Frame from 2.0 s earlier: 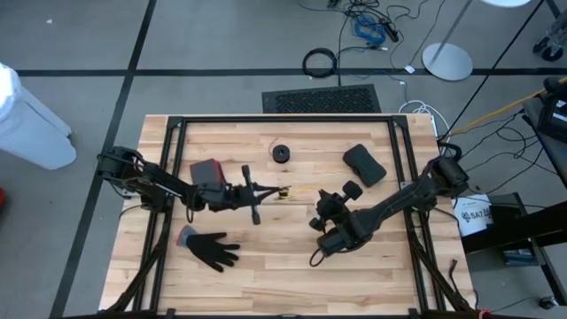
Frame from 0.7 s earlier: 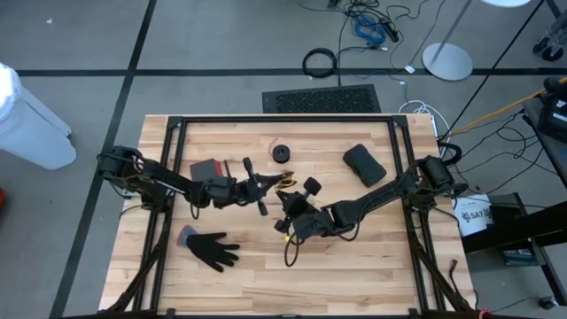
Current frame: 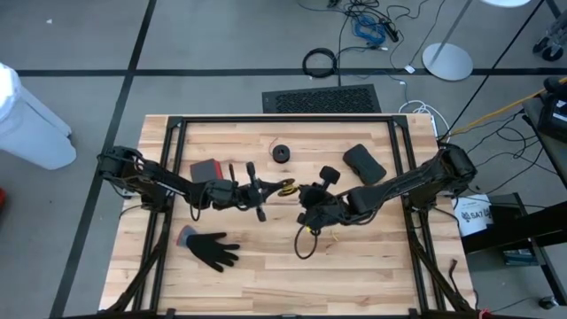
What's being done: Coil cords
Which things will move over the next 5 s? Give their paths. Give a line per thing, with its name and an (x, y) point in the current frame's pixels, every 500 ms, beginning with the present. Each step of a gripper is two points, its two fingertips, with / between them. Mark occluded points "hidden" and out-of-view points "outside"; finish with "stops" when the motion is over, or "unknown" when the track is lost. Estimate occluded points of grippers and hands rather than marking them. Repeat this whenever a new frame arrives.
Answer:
yellow cord: (304, 203) (304, 201) (304, 200) (304, 198) (307, 199) (309, 200) (306, 200) (302, 197) (297, 194) (296, 192) (295, 189)
robot's right gripper: (302, 184)/(302, 184) (303, 186)/(303, 185) (306, 186)/(308, 184) (314, 194)/(315, 191) (319, 199)/(320, 197) (320, 201)/(321, 201) (324, 204)/(325, 203) (323, 200)/(323, 199) (295, 196)/(295, 196) (283, 186)/(283, 186) (279, 184)/(279, 184)

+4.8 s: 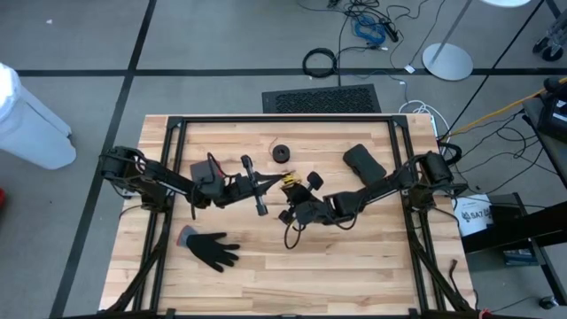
yellow cord: (295, 191) (294, 188) (293, 189) (293, 189) (292, 190) (293, 193) (294, 197) (296, 202) (296, 205) (300, 205) (303, 205)
black spool with white label: (290, 180) (290, 177) (289, 178) (288, 179) (287, 180) (285, 183) (285, 189) (286, 197) (283, 201) stops
robot's left gripper: (283, 178)/(283, 178) (283, 179)/(283, 179) (283, 178)/(283, 178) (284, 177)/(284, 177) (284, 179)/(284, 179) (282, 182)/(282, 182) (282, 190)/(282, 190) (282, 195)/(282, 195) stops
robot's right gripper: (283, 185)/(283, 185) (278, 183)/(278, 183) (277, 182)/(277, 182) (277, 182)/(277, 182) (276, 185)/(276, 185) (277, 187)/(278, 187) (299, 192)/(299, 192) (302, 192)/(302, 191) (305, 193)/(305, 192) (309, 199)/(310, 198) (317, 202)/(318, 199)

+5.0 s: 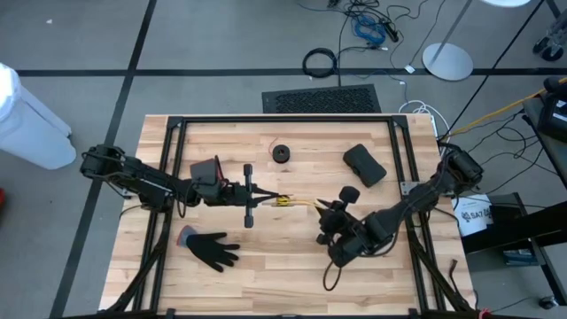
yellow cord: (303, 205) (309, 207) (311, 208) (311, 209) (309, 207) (299, 197) (294, 190) (294, 189) (295, 190) (293, 188) (291, 187)
black spool with white label: (282, 201) (282, 201) (282, 201) (282, 201) (282, 199) (284, 189) (287, 182) (289, 182) (290, 184) (288, 181) (287, 180)
robot's left gripper: (279, 196)/(279, 196) (279, 196)/(279, 196) (279, 196)/(279, 196) (279, 196)/(279, 196) (279, 195)/(279, 195) (277, 184)/(277, 184) (282, 178)/(282, 178) stops
robot's right gripper: (317, 202)/(318, 199) (321, 206)/(323, 203) (324, 210)/(326, 207) (326, 213)/(327, 211) (326, 213)/(326, 212) (310, 196)/(310, 196) (288, 190)/(288, 190) (285, 189)/(285, 189) (293, 188)/(293, 188) (282, 188)/(282, 188) (278, 186)/(278, 186)

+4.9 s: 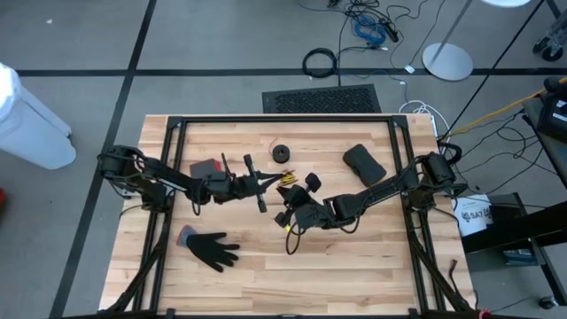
yellow cord: (291, 186) (289, 191) (286, 197) (285, 203) (287, 208) (289, 209) (289, 209) (289, 210) (290, 210) (291, 208) (292, 206)
black spool with white label: (287, 178) (285, 186) (281, 193) (280, 200) (282, 204) (283, 205) (283, 205) (283, 207) (284, 207) (286, 205) (287, 204)
robot's left gripper: (283, 176)/(283, 176) (283, 183)/(283, 183) (281, 192)/(281, 192) (280, 198)/(280, 198) (281, 203)/(281, 203) stops
robot's right gripper: (279, 186)/(279, 186) (278, 188)/(278, 188) (274, 199)/(274, 199) (284, 201)/(284, 201) (291, 210)/(291, 209) (294, 211)/(294, 210) (298, 210)/(298, 209) (301, 207)/(301, 206) (300, 203)/(301, 201) (296, 200)/(296, 200) (290, 199)/(290, 199)

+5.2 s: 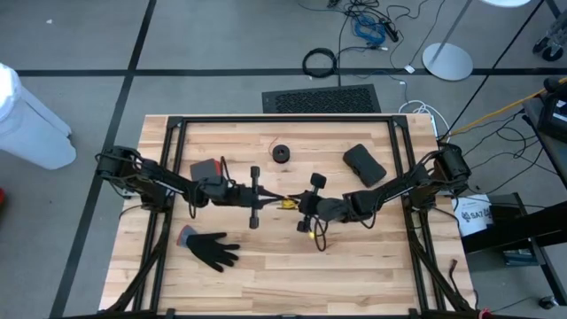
yellow cord: (292, 206) (293, 189) (293, 176) (295, 172) (293, 173) (291, 174) (291, 177) (292, 189) stops
black spool with white label: (288, 203) (289, 184) (289, 172) (287, 167) (286, 167) (285, 167) (283, 170) (279, 183) (270, 189) (265, 184) (264, 182)
robot's left gripper: (284, 198)/(284, 198) (283, 178)/(283, 178) (283, 167)/(283, 167) (283, 162)/(283, 162) (282, 161)/(282, 161) (281, 162)/(281, 162) (280, 165)/(280, 165) (278, 181)/(278, 181) (276, 185)/(276, 189) (278, 184)/(278, 188) (267, 172)/(269, 180)
robot's right gripper: (288, 195)/(288, 195) (283, 187)/(283, 187) (285, 178)/(285, 177) (296, 188)/(296, 188) (308, 209)/(308, 208) (307, 197)/(311, 192) (303, 192)/(308, 186) (300, 198)/(305, 192) (298, 201)/(302, 195) stops

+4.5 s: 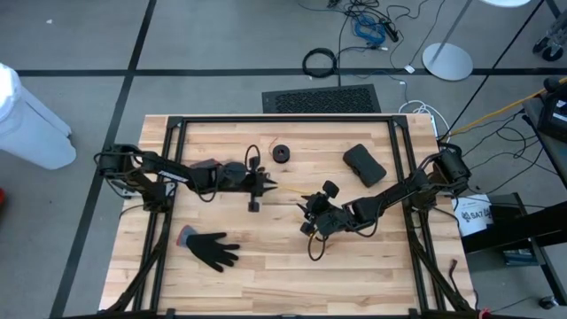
yellow cord: (295, 191) (295, 192) (294, 192) (296, 193) (305, 195) (314, 198) (320, 204) (321, 204) (319, 198) (305, 169) (315, 156)
black spool with white label: (265, 184) (264, 182) (262, 181) (261, 179) hidden hidden hidden (301, 173) (305, 160) (300, 159) (295, 156)
robot's left gripper: (278, 184)/(278, 188) (267, 172)/(269, 180) (257, 171)/(260, 187) (261, 173)/(265, 187) (274, 172)/(276, 179) (300, 162)/(299, 169) (308, 164)/(305, 178) (305, 172)/(301, 188) (291, 177)/(289, 195) (276, 190)/(274, 208) (275, 193)/(274, 211)
robot's right gripper: (298, 202)/(301, 196) (298, 204)/(301, 198) (297, 203)/(301, 197) (297, 205)/(301, 198) (304, 208)/(307, 202) (319, 212)/(323, 206) (335, 211)/(340, 207) (333, 217)/(338, 213) (334, 208)/(334, 208) (332, 182)/(332, 182) (330, 152)/(330, 152)

